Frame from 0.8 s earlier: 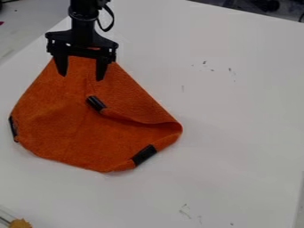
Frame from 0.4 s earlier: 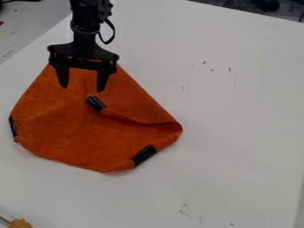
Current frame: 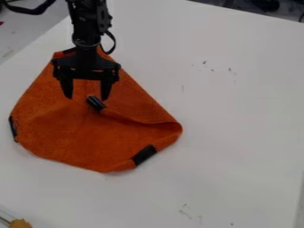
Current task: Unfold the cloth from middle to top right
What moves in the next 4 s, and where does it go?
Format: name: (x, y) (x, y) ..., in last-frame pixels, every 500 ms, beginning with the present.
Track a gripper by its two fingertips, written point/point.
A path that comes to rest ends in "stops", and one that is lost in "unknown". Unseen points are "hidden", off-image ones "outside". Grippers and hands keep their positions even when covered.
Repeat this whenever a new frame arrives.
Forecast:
orange cloth: (92, 115) (92, 115) (92, 115) (91, 117) (93, 115) (96, 112) (99, 109) (101, 109) (103, 109)
black robot gripper: (69, 99)/(104, 100) (76, 103)/(104, 104) (83, 107)/(104, 108) (91, 96)/(98, 96) (112, 86)/(117, 86) (137, 76)/(142, 77) (162, 67)/(166, 68) (166, 68)/(177, 69) (169, 69)/(183, 69)

